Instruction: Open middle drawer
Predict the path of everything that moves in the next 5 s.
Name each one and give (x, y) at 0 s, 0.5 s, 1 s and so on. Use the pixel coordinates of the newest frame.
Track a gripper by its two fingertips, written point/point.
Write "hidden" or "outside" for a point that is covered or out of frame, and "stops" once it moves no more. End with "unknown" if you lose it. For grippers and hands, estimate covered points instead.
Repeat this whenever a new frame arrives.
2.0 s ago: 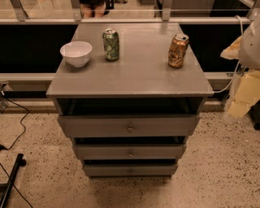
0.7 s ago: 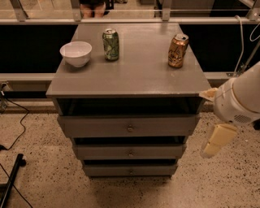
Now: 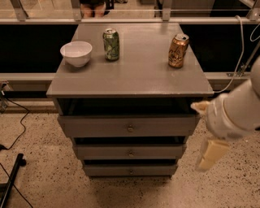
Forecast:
robot gripper: (192, 106)/(201, 169) (190, 130)/(198, 194) (191, 131)/(197, 191) (192, 146)/(186, 199) (191, 151)/(182, 202) (180, 150)/(176, 200) (165, 148)/(167, 193) (161, 149)/(161, 191) (158, 145)/(158, 184) (155, 139)/(154, 175) (151, 138)/(151, 167)

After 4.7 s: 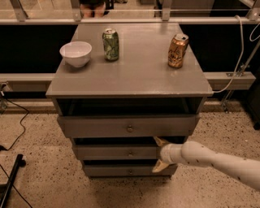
gray wooden drawer with knob: (130, 150) (130, 150) (130, 152) (130, 156) (130, 158) (130, 157) (130, 157) (130, 157) (130, 159) (130, 163) (130, 166)
robot gripper: (154, 137)/(153, 171) (150, 138)/(149, 164) (149, 145)/(148, 162) (149, 155)/(149, 165) (149, 158)/(151, 175) (150, 153)/(153, 184) (152, 149)/(154, 185) (154, 152)/(154, 183) (155, 160)/(155, 179) (154, 171)/(155, 180) (154, 176)/(155, 184)

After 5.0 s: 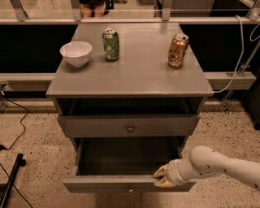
robot gripper: (154, 176)/(155, 184) (152, 165)/(156, 189) (152, 160)/(156, 186) (154, 157)/(156, 179) (155, 154)/(156, 173) (155, 159)/(156, 166) (154, 164)/(155, 166) (152, 169)/(153, 171) (152, 173)/(153, 176) (152, 177)/(153, 180) (152, 178)/(153, 181)

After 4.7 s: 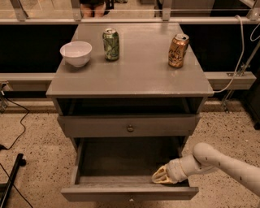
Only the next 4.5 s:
robot gripper: (152, 178)/(154, 181) (152, 178)/(153, 181) (151, 178)/(152, 181) (151, 178)/(152, 182) (151, 178)/(152, 182) (151, 178)/(152, 182) (152, 178)/(153, 185) (152, 179)/(154, 185) (157, 177)/(158, 181) (161, 174)/(162, 178)

